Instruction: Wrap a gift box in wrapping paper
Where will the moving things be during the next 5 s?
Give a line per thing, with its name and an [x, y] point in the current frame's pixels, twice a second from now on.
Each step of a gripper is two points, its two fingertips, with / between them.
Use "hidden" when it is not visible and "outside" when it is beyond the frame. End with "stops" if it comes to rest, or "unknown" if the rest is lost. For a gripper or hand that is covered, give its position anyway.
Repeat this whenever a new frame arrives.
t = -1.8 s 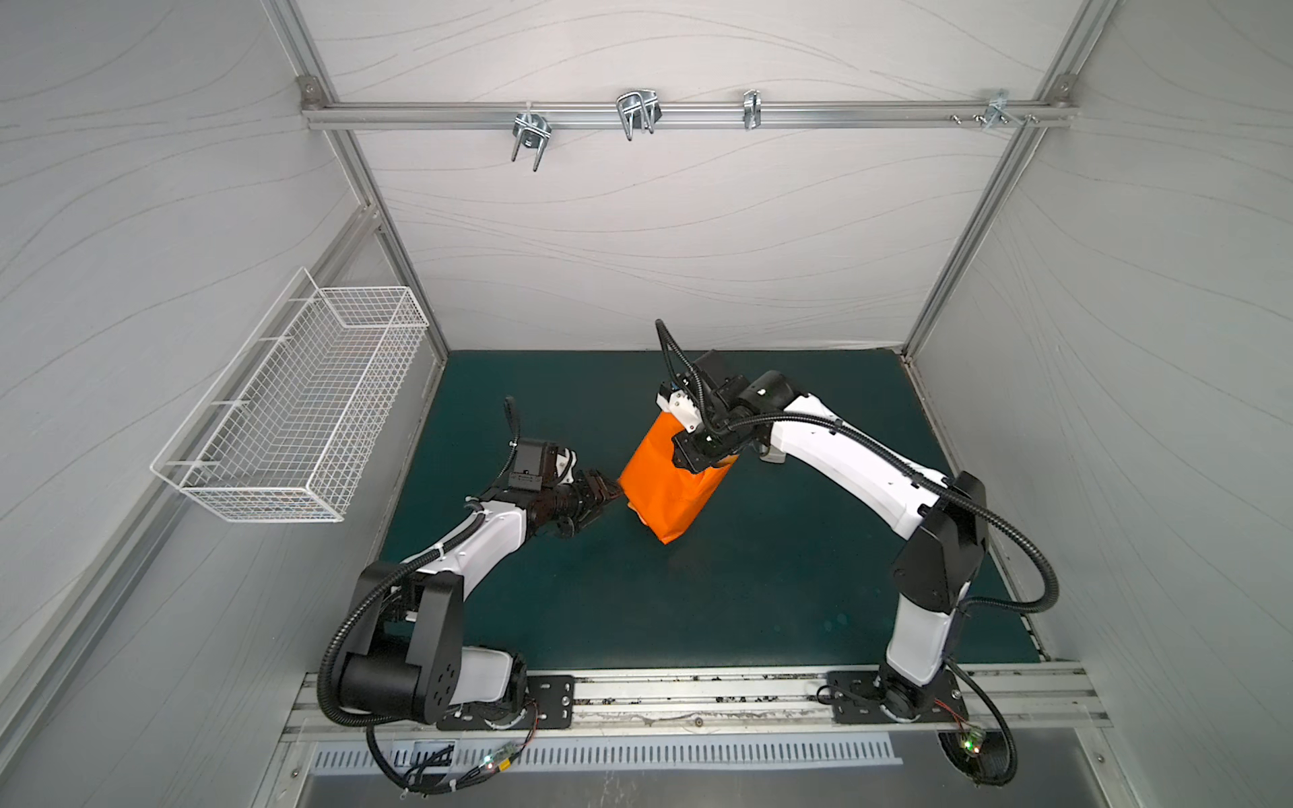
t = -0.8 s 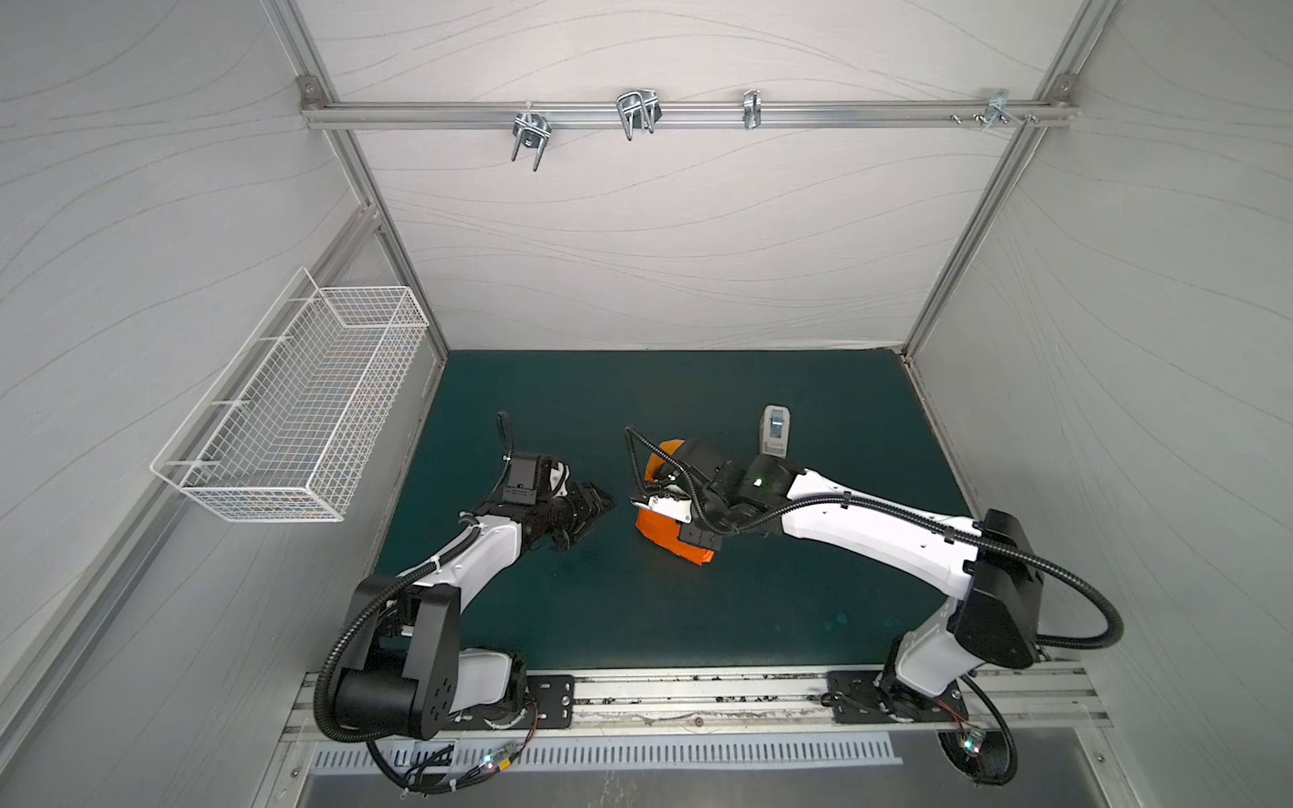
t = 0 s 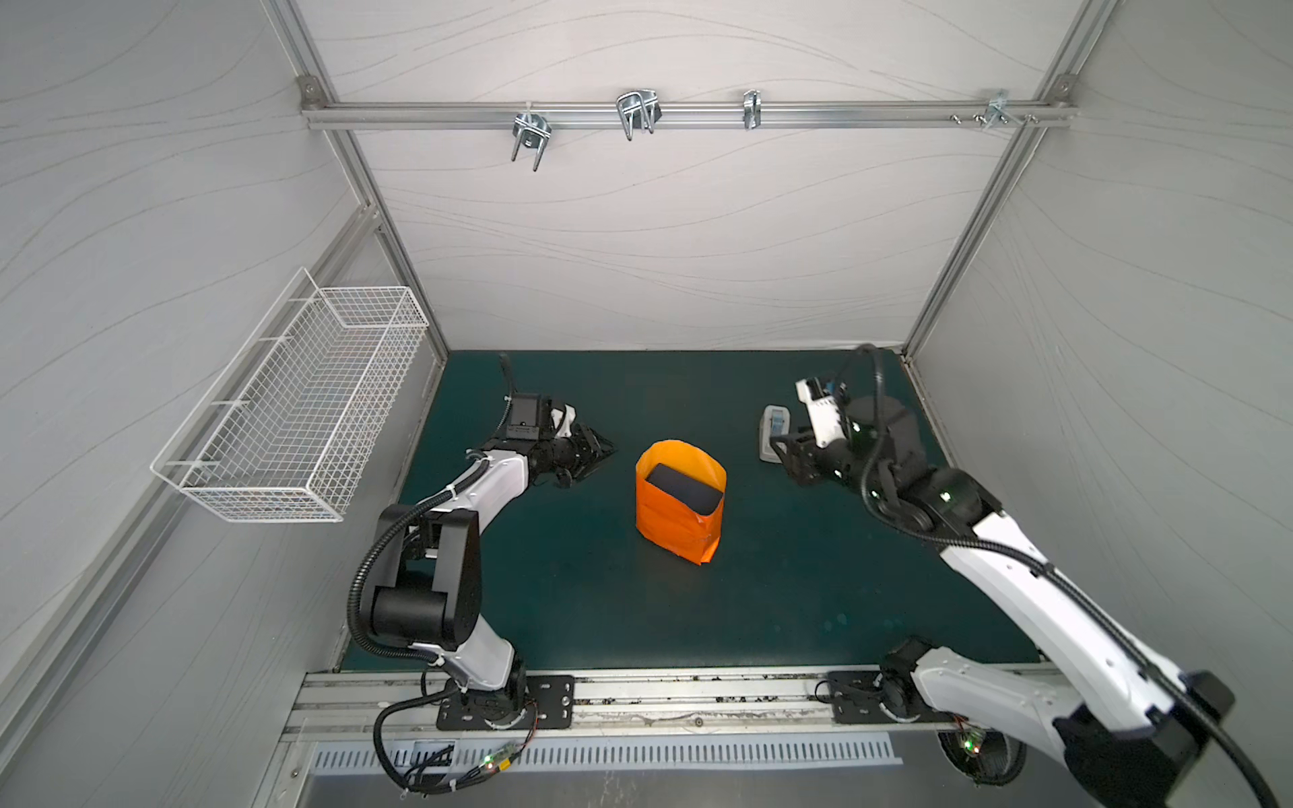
left gripper: [614, 452]/[610, 444] [632, 507]/[630, 499] [638, 520]/[636, 512] [644, 533]/[642, 525] [630, 525]/[628, 517] [640, 424]/[638, 414] [659, 482]/[658, 468] [666, 506]/[667, 490] [666, 500]/[668, 485] [669, 501]/[671, 487] [655, 490]/[656, 475]
right gripper: [770, 440]/[776, 450] [735, 541]/[739, 549] [730, 527]/[733, 536] [725, 513]/[727, 523] [746, 499]/[747, 507] [707, 444]/[711, 452] [703, 480]/[707, 492] [709, 490]/[713, 505] [716, 481]/[720, 496] [713, 483]/[717, 499] [700, 485]/[705, 501]

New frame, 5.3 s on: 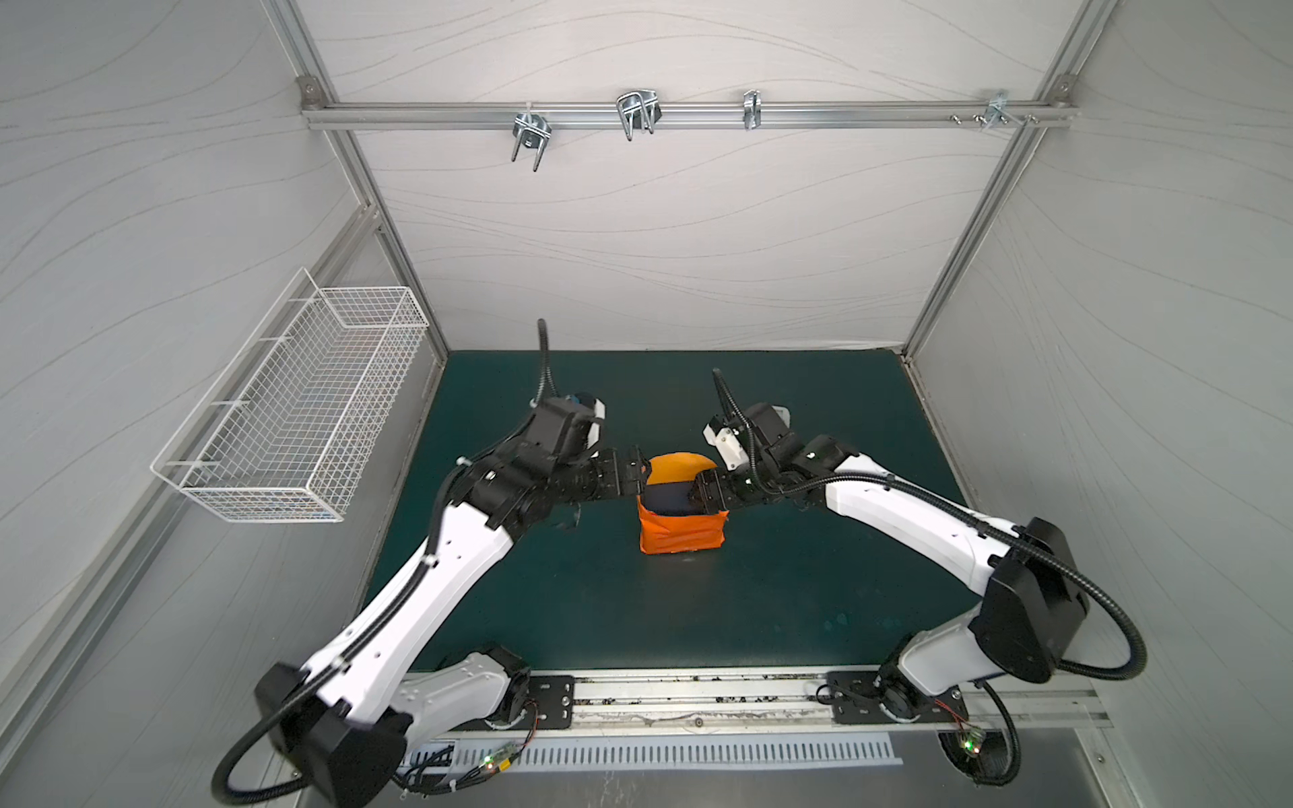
left gripper: [646, 483]/[646, 467] [644, 530]/[644, 515] [656, 531]/[656, 519] [664, 520]/[665, 508] [657, 517]/[659, 504] [659, 515]/[661, 501] [661, 513]/[663, 501] [670, 515]/[672, 502] [685, 513]/[687, 503] stops
right gripper: [691, 487]/[697, 503] [726, 514]/[734, 524] [715, 518]/[723, 527] [687, 500]/[693, 511] [692, 499]/[698, 510] [704, 500]/[708, 510] [697, 494]/[701, 505] [704, 484]/[709, 496] stops

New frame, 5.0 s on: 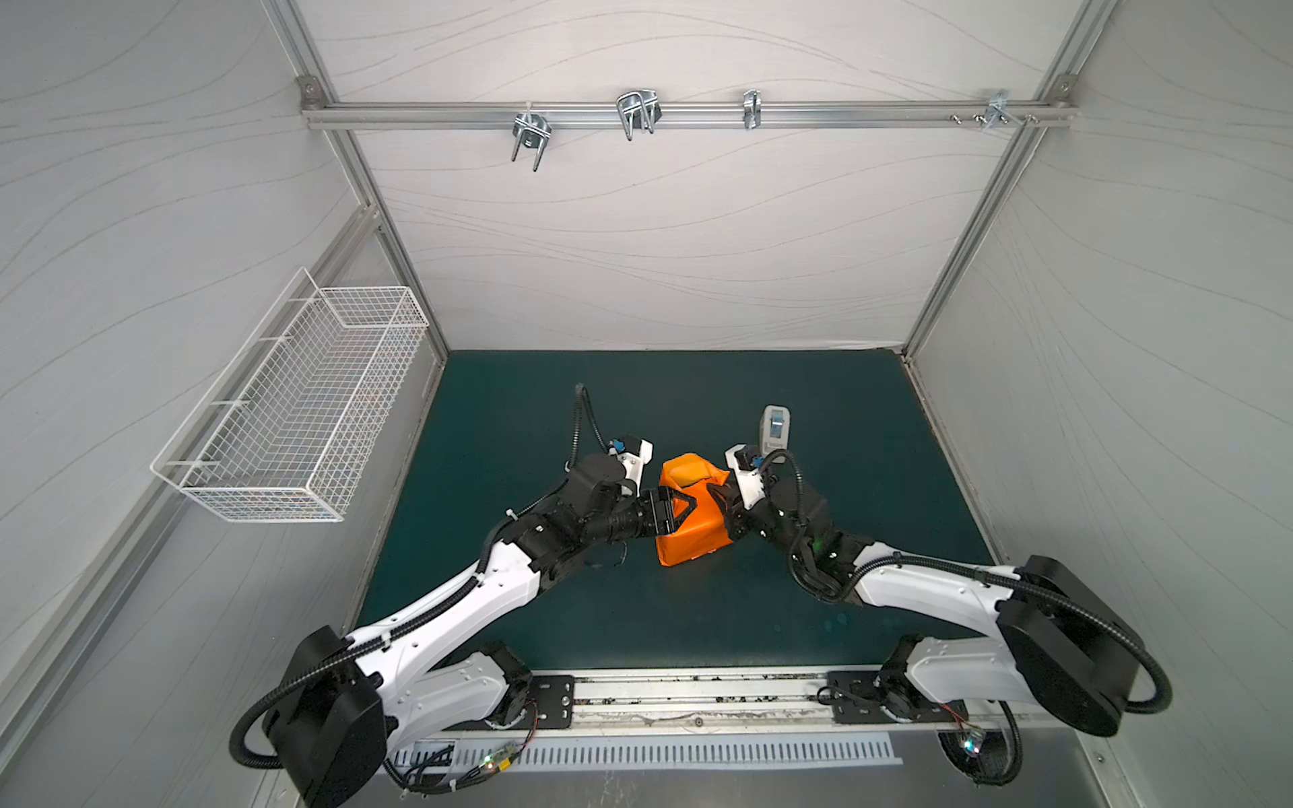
left gripper: [693, 507]/[695, 499] [695, 511]/[697, 503] [697, 507]/[697, 499] [699, 505]/[701, 499] [701, 505]/[701, 499] [699, 505]/[699, 499] [651, 461]/[649, 450] [659, 505]/[657, 497] [683, 507]/[683, 501] [697, 519]/[693, 509] [699, 519]/[695, 509]
right gripper: [707, 483]/[713, 495] [703, 493]/[709, 503] [764, 436]/[770, 448] [729, 469]/[735, 479] [709, 483]/[713, 489] [703, 489]/[707, 497] stops

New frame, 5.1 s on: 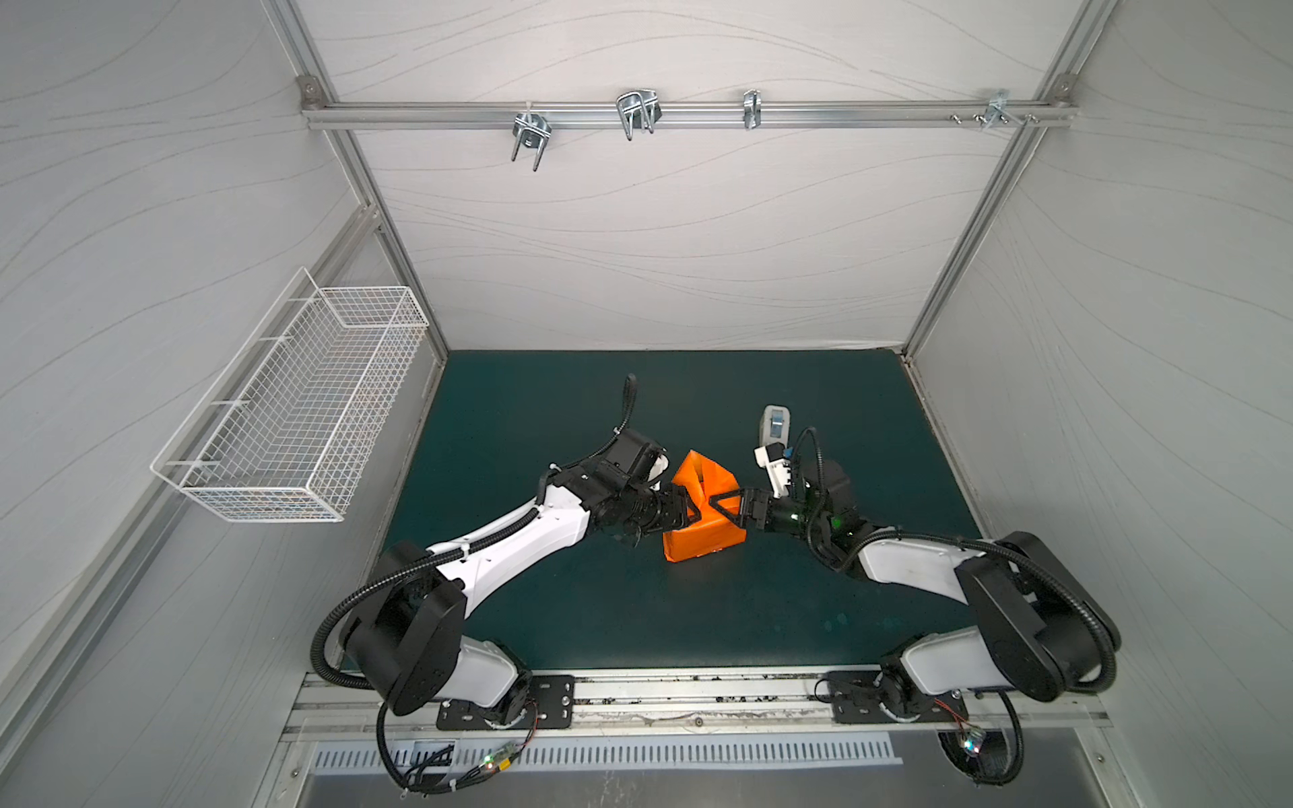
left gripper: [699, 519]/[695, 509] [691, 512]/[687, 503] [682, 506]/[680, 497] [690, 502]/[688, 495] [700, 503]/[698, 496] [703, 505]/[701, 497] [703, 505]/[701, 497] [706, 505]/[704, 497] [707, 505]/[705, 497] [701, 488]/[699, 480] [702, 479]/[699, 471]

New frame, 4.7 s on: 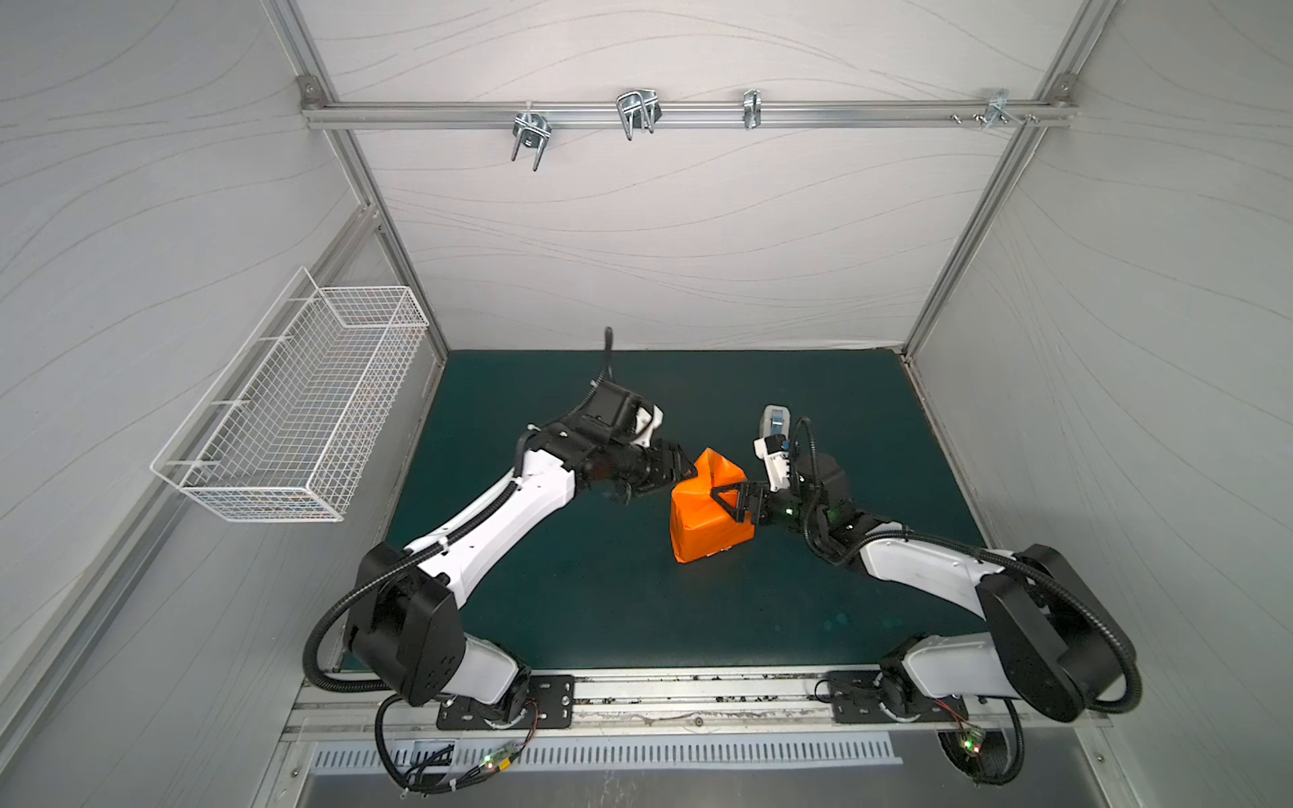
orange wrapping paper: [711, 509] [710, 514] [710, 518] [709, 523] [711, 525] [711, 525] [710, 526] [705, 531] stops
left gripper: [697, 477]/[695, 469] [704, 481]/[702, 473] [712, 485]/[710, 477] [719, 489]/[717, 481] [721, 491]/[719, 483] [721, 491]/[719, 483] [720, 492]/[718, 483] [713, 497]/[711, 487] [711, 503]/[709, 493] stops
right gripper: [709, 489]/[713, 497] [710, 494]/[715, 502] [712, 500]/[716, 506] [713, 505]/[717, 511] [724, 507]/[729, 515] [754, 516]/[758, 525] [751, 554]/[755, 563] [739, 537]/[743, 547] [735, 530]/[739, 540] [731, 523]/[735, 533] [727, 495]/[731, 503]

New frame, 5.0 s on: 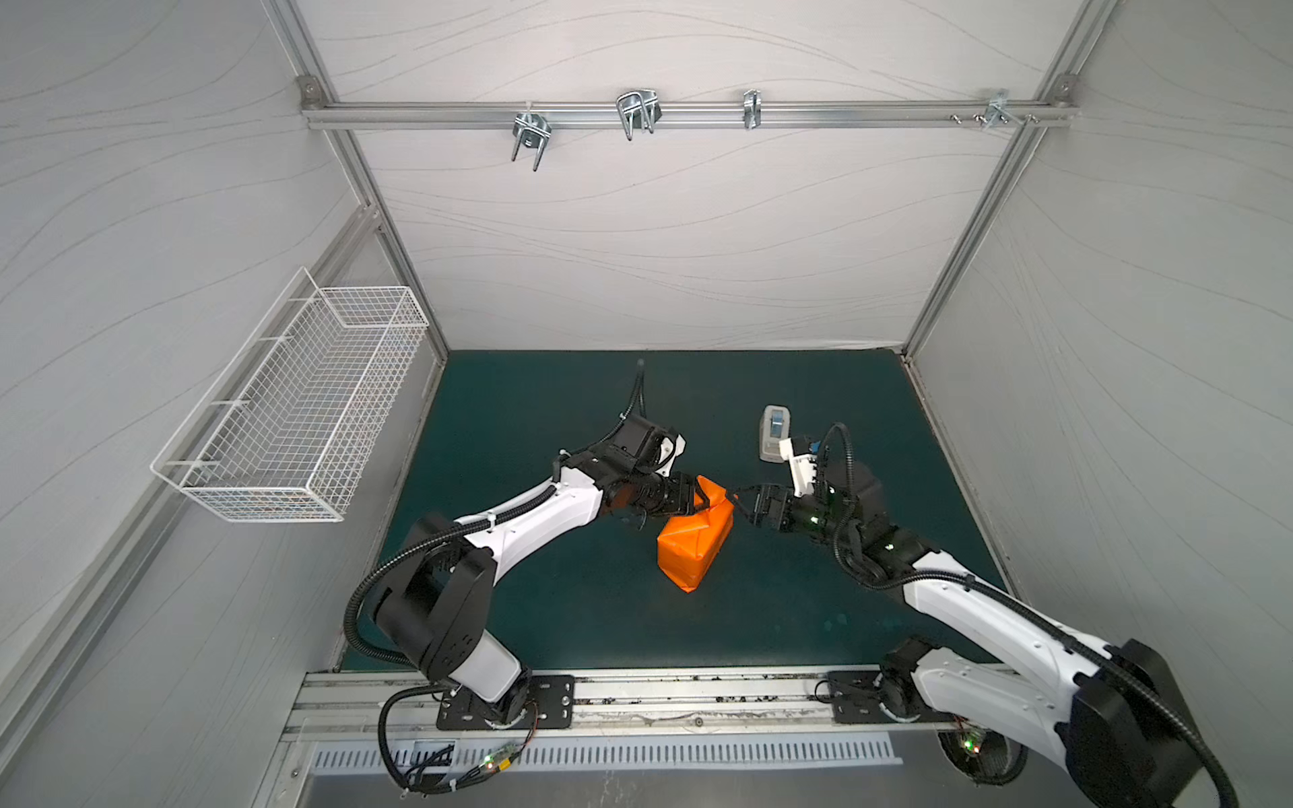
right gripper: [727, 495]/[731, 503] [703, 517]/[707, 525] [699, 522]/[703, 530] [699, 523]/[703, 531] [701, 523]/[705, 531] [702, 519]/[706, 527] [720, 499]/[724, 507] [739, 476]/[744, 484] [760, 452]/[764, 460] [775, 430]/[779, 438] [772, 422]/[776, 430]

